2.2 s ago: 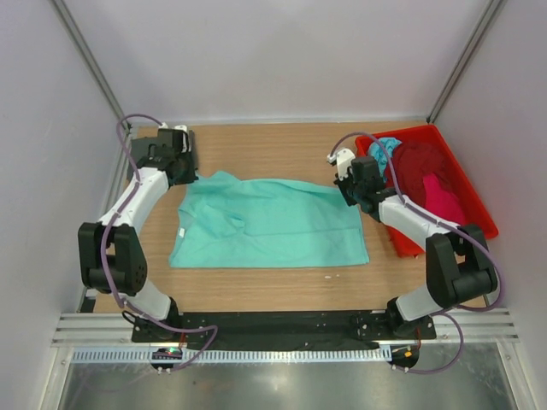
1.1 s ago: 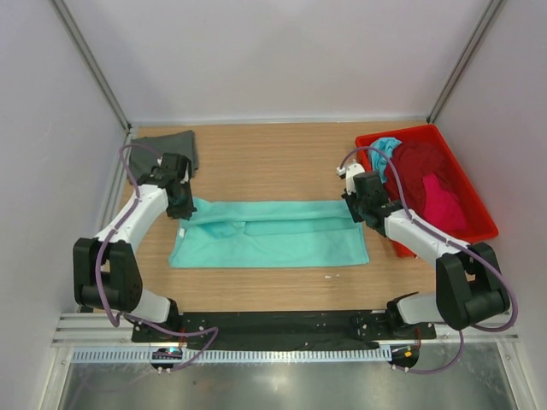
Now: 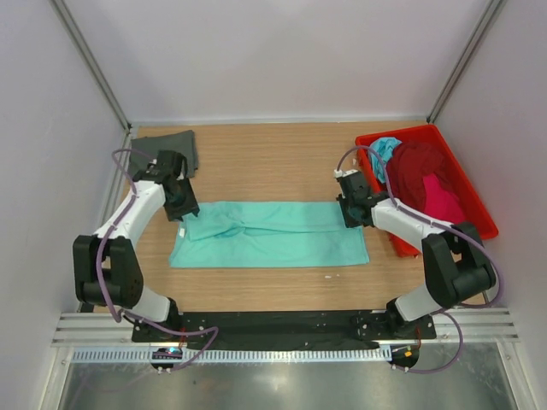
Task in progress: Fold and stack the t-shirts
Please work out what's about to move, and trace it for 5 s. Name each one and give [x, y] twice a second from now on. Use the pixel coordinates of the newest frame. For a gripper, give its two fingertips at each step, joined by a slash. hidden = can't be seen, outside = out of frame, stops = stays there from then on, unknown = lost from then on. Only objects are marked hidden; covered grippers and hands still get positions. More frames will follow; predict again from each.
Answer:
robot's left gripper: [184, 219]/[195, 214] [180, 227]/[191, 219] [189, 230]/[195, 225] [177, 220]/[183, 215] [175, 221]/[181, 215] [182, 228]/[188, 222] [186, 244]/[194, 237] [186, 245]/[194, 239] [189, 249]/[197, 242] stops
robot's right gripper: [351, 222]/[355, 221] [306, 203]/[311, 200] [237, 214]/[241, 208] [216, 222]/[219, 214] [228, 242]/[229, 239] [230, 239]/[232, 235] [229, 231]/[236, 228] [229, 231]/[236, 228] [232, 227]/[239, 227] [233, 234]/[238, 234] [234, 235]/[237, 235]

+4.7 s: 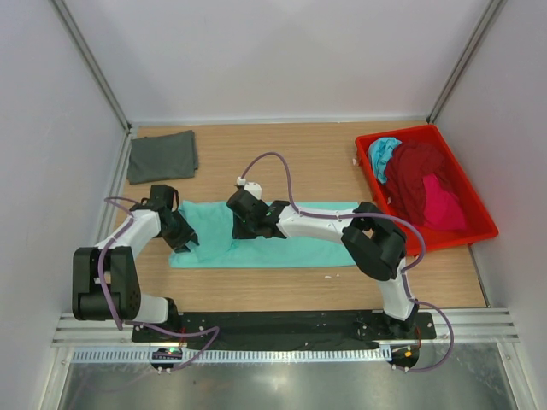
teal t-shirt: [269, 235] [269, 235] [269, 235] [269, 235] [269, 235] [269, 235] [269, 235] [269, 235] [269, 234] [273, 228] [286, 214]
robot's left gripper: [190, 249]/[197, 244] [195, 246]/[198, 244] [198, 244]/[198, 244] [201, 246]/[201, 246] [200, 255]/[201, 254] [190, 223]/[198, 217] [187, 232]/[194, 228] [185, 224]/[193, 218] [195, 219]/[204, 213] [207, 212]/[216, 208] [248, 160]/[257, 155]
robot's right gripper: [233, 235]/[238, 235] [235, 236]/[236, 235] [236, 236]/[236, 236] [241, 235]/[241, 235] [248, 236]/[248, 236] [249, 235]/[253, 234] [246, 236]/[247, 236] [256, 235]/[258, 235] [285, 209]/[287, 209] [300, 196]/[302, 197] [309, 183]/[311, 184]

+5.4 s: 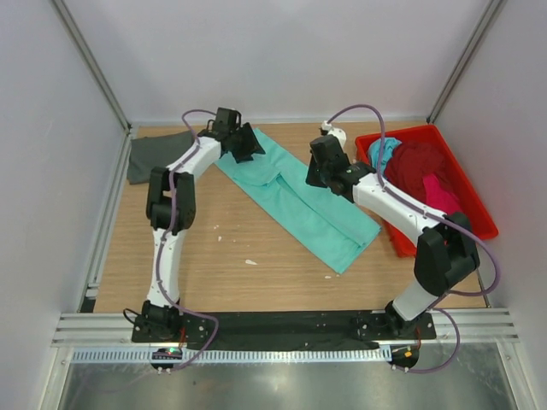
teal t-shirt: [297, 201] [297, 201] [296, 201] [285, 210] [271, 224] stops
robot's left gripper: [255, 158]/[265, 152] [310, 190]/[314, 190] [326, 247]/[328, 246] [292, 261]/[293, 261] [248, 277]/[262, 275] [232, 298]/[248, 294] [244, 299]/[247, 298] [230, 296]/[241, 293] [233, 303]/[246, 298] [240, 301]/[240, 301] [234, 301]/[245, 297]
robot's right gripper: [309, 176]/[311, 176] [344, 171]/[346, 171] [352, 181]/[354, 181] [348, 190]/[351, 191] [330, 248]/[337, 249] [313, 274]/[321, 274] [316, 284]/[324, 285] [316, 290]/[316, 290] [312, 288]/[320, 290] [310, 293]/[315, 294] [308, 295]/[315, 296]

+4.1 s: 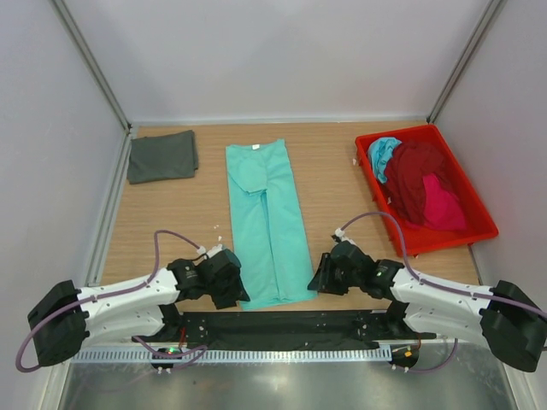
teal t-shirt: [270, 225] [269, 225] [269, 225] [268, 225] [267, 222] [265, 210] [264, 193] [264, 184] [262, 182] [262, 176] [263, 173]
robot's left gripper: [237, 303]/[248, 298] [239, 301]/[239, 301] [235, 301]/[244, 297] [239, 302]/[239, 302] [242, 299]/[242, 299] [237, 268]/[237, 268] [235, 214]/[235, 214] [237, 185]/[237, 185] [229, 183]/[229, 183] [232, 181]/[232, 181] [219, 173]/[230, 165]
robot's right gripper: [309, 288]/[317, 289] [311, 294]/[315, 295] [308, 295]/[314, 296] [309, 296]/[310, 296] [308, 290]/[308, 290] [298, 256]/[298, 256] [292, 212]/[292, 212] [290, 180]/[290, 180] [289, 177]/[289, 177] [290, 171]/[290, 171] [285, 159]/[297, 158]

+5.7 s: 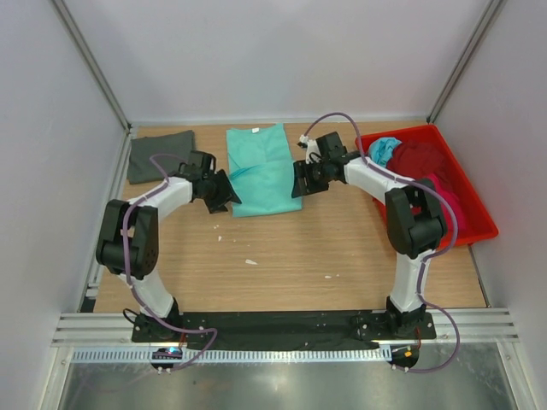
teal t-shirt: [264, 171] [263, 172] [264, 191] [267, 200] [268, 202] [267, 202] [265, 201] [265, 201] [264, 200] [266, 199] [269, 197]
robot's left gripper: [229, 209]/[240, 202] [237, 210]/[240, 209] [237, 228]/[237, 228] [224, 240]/[231, 236] [235, 224]/[238, 222] [238, 205]/[241, 203] [233, 203]/[239, 201] [228, 204]/[239, 201] [227, 208]/[232, 206] [223, 201]/[231, 199] [229, 193]/[237, 189]
robot's right gripper: [293, 196]/[305, 193] [295, 205]/[302, 204] [307, 226]/[307, 226] [311, 240]/[317, 240] [314, 224]/[319, 224] [311, 219]/[317, 220] [293, 198]/[306, 197] [291, 203]/[296, 203] [290, 204]/[291, 204] [288, 198]/[295, 198] [291, 190]/[301, 189]

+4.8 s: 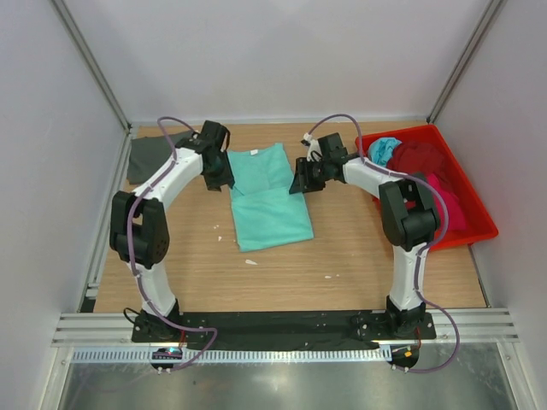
robot's left gripper: [222, 190]/[231, 187] [237, 220]/[245, 216] [258, 228]/[264, 225] [253, 244]/[259, 242] [245, 244]/[252, 242] [240, 237]/[249, 234] [237, 248]/[245, 246] [234, 254]/[242, 251] [234, 240]/[246, 235] [232, 250]/[241, 245] [235, 250]/[239, 248]
robot's right gripper: [290, 192]/[299, 192] [293, 186]/[304, 186] [293, 186]/[305, 186] [294, 186]/[306, 185] [297, 179]/[309, 179] [283, 179]/[283, 179] [264, 196]/[264, 196] [264, 199]/[264, 199] [266, 180]/[277, 182] [302, 220]/[316, 227] [306, 230]/[317, 238]

